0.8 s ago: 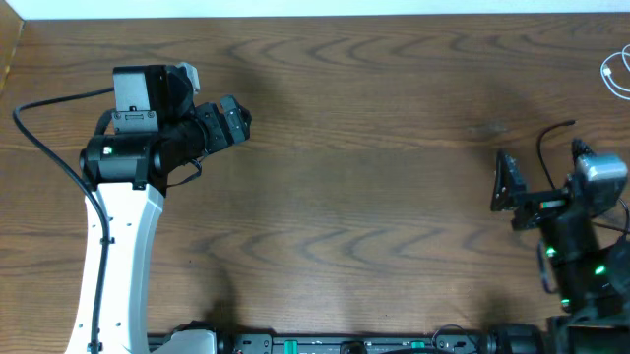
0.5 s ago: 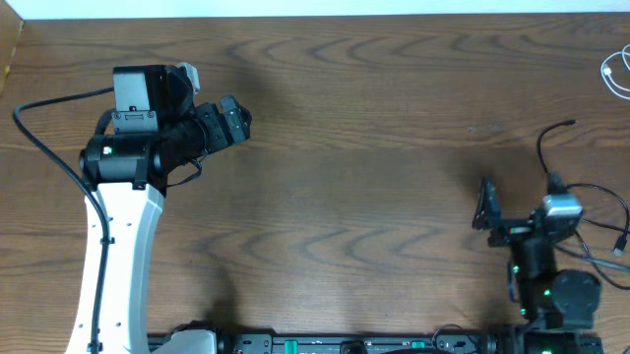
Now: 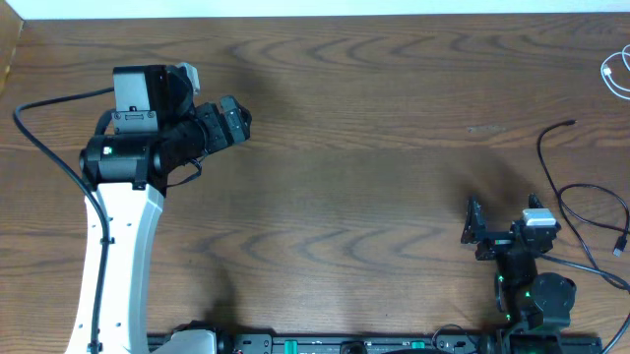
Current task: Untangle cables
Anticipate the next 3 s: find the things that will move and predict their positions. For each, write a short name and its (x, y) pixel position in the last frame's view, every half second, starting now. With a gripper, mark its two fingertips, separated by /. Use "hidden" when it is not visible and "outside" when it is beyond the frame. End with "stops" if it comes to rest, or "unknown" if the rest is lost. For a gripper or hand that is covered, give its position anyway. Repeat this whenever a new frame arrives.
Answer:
robot's left gripper: (202, 134)/(247, 117) (202, 134)/(248, 117) (196, 137)/(242, 119) (169, 148)/(222, 141) (180, 194)/(233, 194) (179, 201)/(231, 200) (178, 201)/(230, 200)

